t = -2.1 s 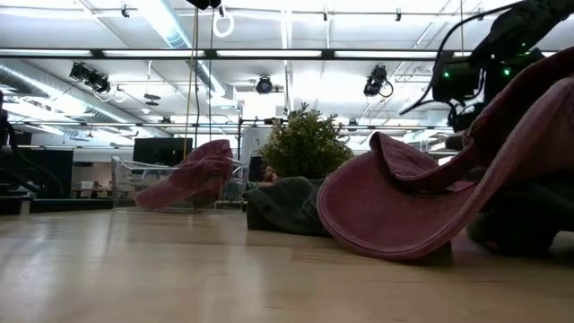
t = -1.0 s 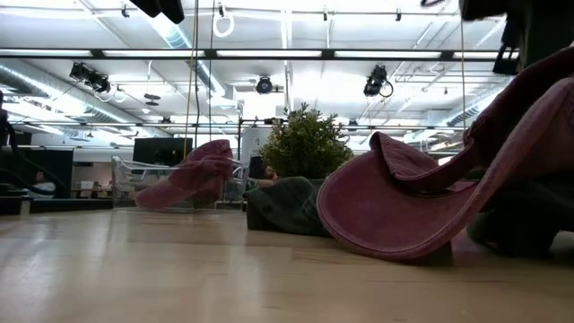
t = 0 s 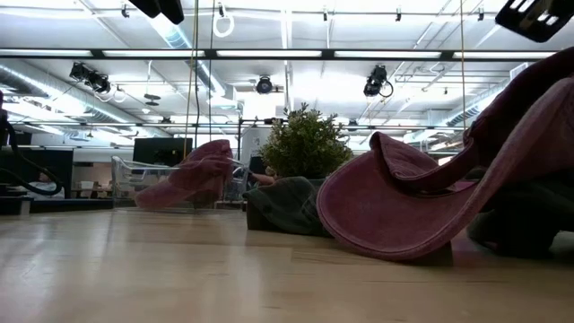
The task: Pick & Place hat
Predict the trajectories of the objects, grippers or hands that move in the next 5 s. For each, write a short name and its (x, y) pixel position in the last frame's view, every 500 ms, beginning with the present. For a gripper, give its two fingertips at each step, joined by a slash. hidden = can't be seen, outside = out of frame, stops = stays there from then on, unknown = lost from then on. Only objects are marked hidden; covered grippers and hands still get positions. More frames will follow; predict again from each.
maroon baseball cap: (466, 157) (466, 157) (468, 161) (485, 115) (373, 29) (410, 12) (477, 7) hidden hidden hidden hidden
robot's left gripper: (177, 22)/(155, 16) (177, 22)/(155, 16) (177, 22)/(155, 15) (176, 22)/(152, 15) (189, 14)/(169, 10) outside outside outside outside outside outside
robot's right gripper: outside/(557, 14) outside/(572, 100) outside/(560, 144) (506, 74)/(505, 74) outside outside outside outside outside outside outside

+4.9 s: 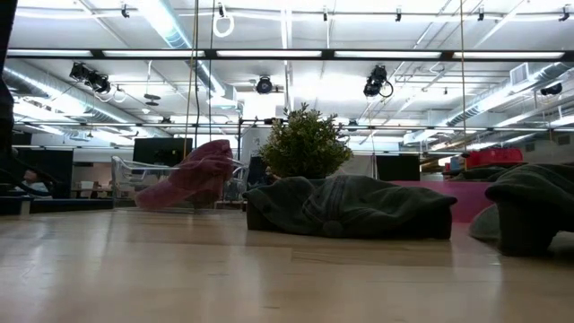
maroon baseball cap: hidden (380, 17) (228, 70) (233, 45) (206, 48) (177, 94) (172, 136) (179, 158) (179, 168) (180, 174) (186, 172)
robot's left gripper: outside outside (242, 13)/(242, 13) (226, 5)/(227, 5) (199, 25)/(199, 25) (176, 70)/(176, 70) (167, 115)/(167, 115) (181, 136)/(181, 136) (191, 146)/(191, 146) (199, 165)/(199, 165) (201, 166)/(204, 165)

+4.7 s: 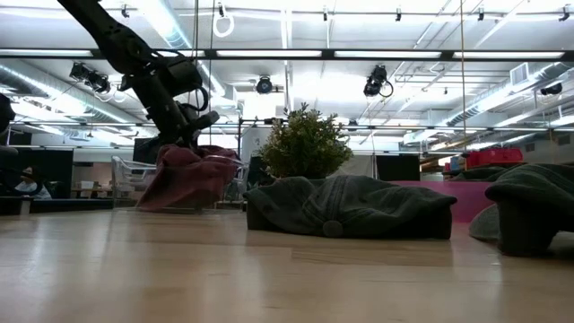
maroon baseball cap: (180, 175) (190, 169) (199, 164) stops
dark green baseball cap: (534, 209) (534, 209) (534, 209) (534, 209) (534, 209) (534, 209) (533, 210) (535, 189) (514, 111) (462, 20) hidden
clear plastic bin: (179, 185) (189, 185) (196, 186) stops
maroon baseball cap: (195, 181) (204, 181) (211, 180) stops
robot's left gripper: (199, 168)/(200, 167) (206, 164)/(212, 161) (214, 144)/(226, 133) (206, 113)/(218, 99) (191, 80)/(198, 61) (191, 74)/(196, 56) (191, 73)/(195, 55) (191, 73)/(195, 55) (192, 71)/(194, 53) (204, 10)/outside outside
robot's right gripper: outside outside outside outside (445, 33)/(440, 39) outside outside outside (534, 96)/(533, 96) outside outside

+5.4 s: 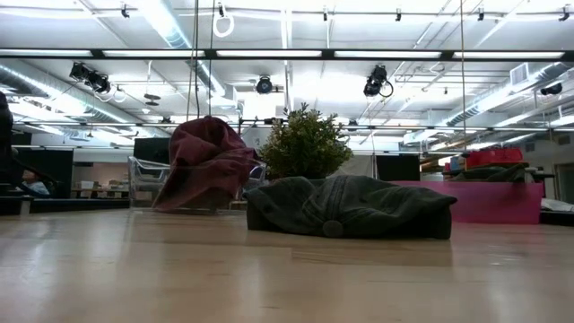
robot's right gripper: outside outside outside outside outside outside (400, 39)/(407, 51) (380, 12)/(385, 23) outside outside outside

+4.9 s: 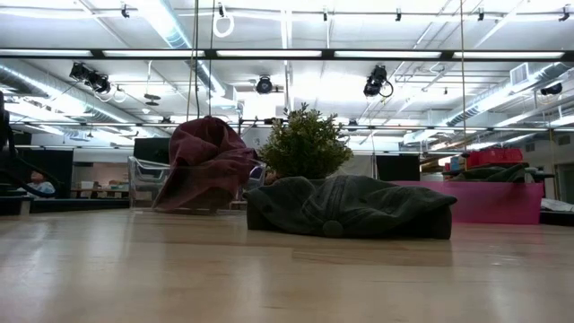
dark green baseball cap: hidden hidden hidden hidden (307, 1) (312, 8) (343, 21) (379, 46) (404, 75) (410, 108) (416, 125)
robot's right gripper: outside outside outside outside outside outside outside (388, 16)/(388, 16) (405, 57)/(405, 57) (417, 89)/(417, 89) (423, 109)/(423, 109)

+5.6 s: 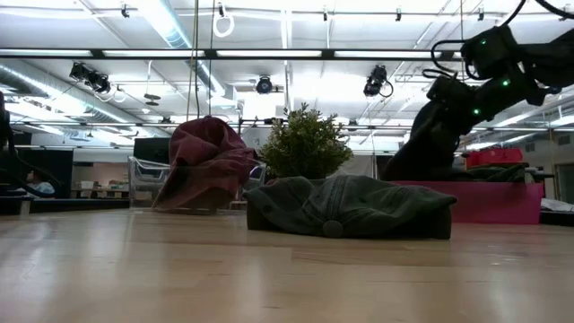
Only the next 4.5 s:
dark green baseball cap: (422, 146) (424, 150) (425, 154) (428, 157) (437, 158) (447, 159) (460, 165) (465, 167) (462, 168) (457, 170)
robot's right gripper: (419, 138)/(419, 138) (419, 141)/(419, 141) (433, 161)/(433, 161) (433, 146)/(433, 146) (436, 134)/(436, 134) (449, 157)/(449, 157) (454, 173)/(454, 173) (463, 166)/(463, 166) (447, 169)/(450, 164) (447, 171)/(451, 157)

